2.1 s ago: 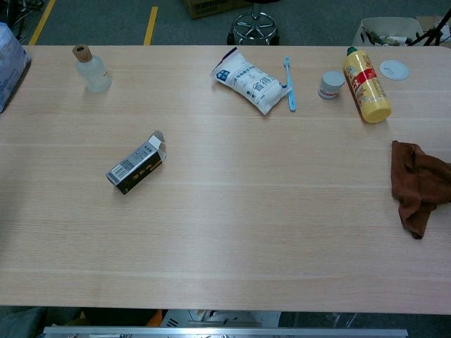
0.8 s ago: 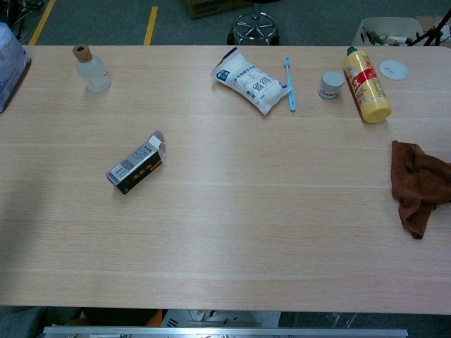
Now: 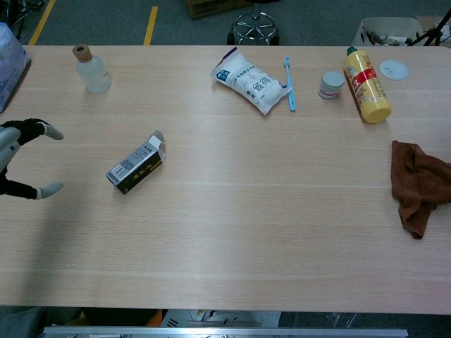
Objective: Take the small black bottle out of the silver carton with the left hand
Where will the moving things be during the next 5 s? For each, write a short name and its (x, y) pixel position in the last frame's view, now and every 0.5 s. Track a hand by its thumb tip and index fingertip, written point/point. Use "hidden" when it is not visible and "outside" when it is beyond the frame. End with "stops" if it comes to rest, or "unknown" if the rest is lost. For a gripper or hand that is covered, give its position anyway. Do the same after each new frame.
left robot hand: (62, 185)/(62, 137) (91, 185)/(84, 144) (116, 187)/(109, 149) (126, 186)/(120, 148) (126, 187)/(125, 147) (117, 182)/(117, 142) (107, 179)/(112, 142) (108, 184)/(117, 151) (111, 181)/(118, 151) (113, 181)/(116, 158) (113, 181)/(114, 160)

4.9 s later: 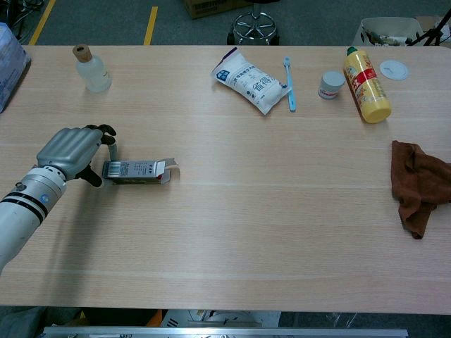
silver and black carton: (138, 172) (138, 168) (123, 156) (105, 146) (82, 124) (81, 123) (76, 112) (73, 113) (70, 114) stops
left robot hand: (113, 182)/(114, 161) (112, 177)/(114, 157) (99, 165)/(101, 144) (85, 155)/(88, 132) (56, 127)/(67, 106) (48, 121)/(61, 103) (42, 109)/(55, 92) (40, 109)/(52, 92) (37, 109)/(49, 92) stops

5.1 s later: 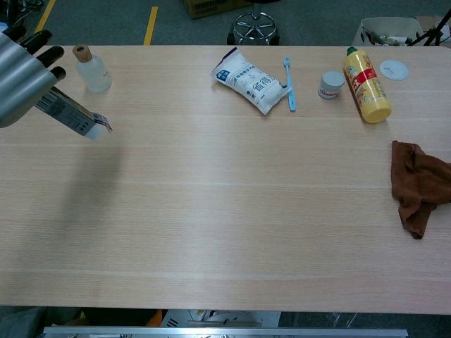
silver and black carton: (69, 111) (70, 111) (67, 113) (69, 113) (59, 124) (59, 151) (69, 180) (74, 190) stops
small black bottle with red cap: hidden hidden (84, 123) (133, 149) stops
left robot hand: (34, 106)/(46, 89) (33, 106)/(46, 89) (31, 109)/(44, 92) (30, 111)/(43, 92) (27, 130)/(30, 107) (32, 162)/(29, 139) (41, 192)/(39, 169) (41, 191)/(44, 160) (40, 177)/(45, 137) outside outside

